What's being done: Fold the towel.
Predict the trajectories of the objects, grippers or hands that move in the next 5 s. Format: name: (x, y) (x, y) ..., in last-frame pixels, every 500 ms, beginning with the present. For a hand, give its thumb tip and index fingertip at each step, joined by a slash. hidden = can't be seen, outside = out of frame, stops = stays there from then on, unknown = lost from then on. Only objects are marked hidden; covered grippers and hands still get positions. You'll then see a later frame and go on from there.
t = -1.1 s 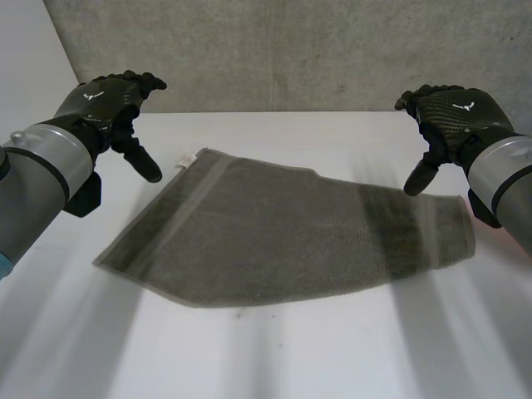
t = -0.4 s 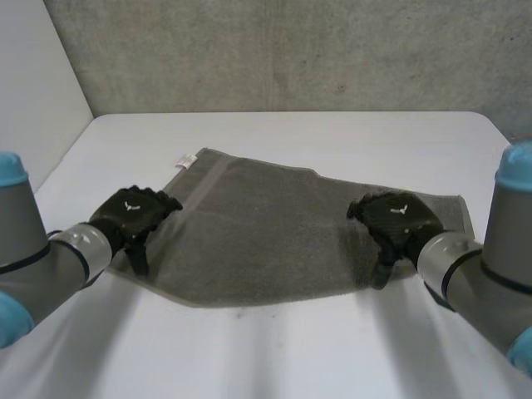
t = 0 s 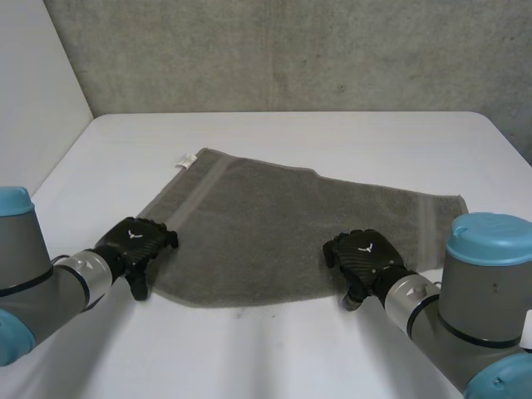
gray towel: (276, 230) (276, 229) (276, 228) (275, 228) (275, 230) (278, 237) (282, 247) (267, 233) (252, 218) (243, 211) (245, 214)
left hand: (141, 297)/(175, 244) (144, 292)/(171, 252) (145, 293)/(173, 252) (150, 284)/(171, 255) (149, 277)/(167, 258) (151, 274)/(167, 255) (157, 244)/(170, 227) (163, 204)/(174, 187) (169, 165)/(179, 147) (172, 145)/(180, 127) (169, 155)/(175, 138)
right hand: (349, 306)/(330, 264) (350, 286)/(332, 257) (353, 277)/(338, 249) (353, 280)/(337, 252) (354, 284)/(336, 256) (369, 273)/(352, 249) (390, 258)/(372, 236) (351, 261)/(334, 222) (312, 265)/(297, 207) (300, 252)/(288, 196) (329, 211)/(322, 192)

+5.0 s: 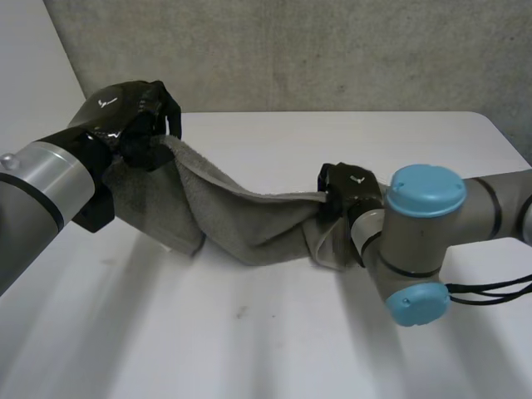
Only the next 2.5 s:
gray towel: (245, 214) (280, 202) (269, 158) (258, 114) (268, 192) (272, 195)
left hand: (169, 155)/(175, 138) (160, 191)/(168, 171) (147, 153)/(155, 132) (135, 115)/(141, 93) (138, 218)/(147, 199) (117, 183)/(125, 165)
right hand: (329, 211)/(322, 192) (403, 166)/(389, 146) (382, 145)/(364, 125) (362, 125)/(340, 103) (355, 252)/(338, 207) (389, 229)/(376, 185)

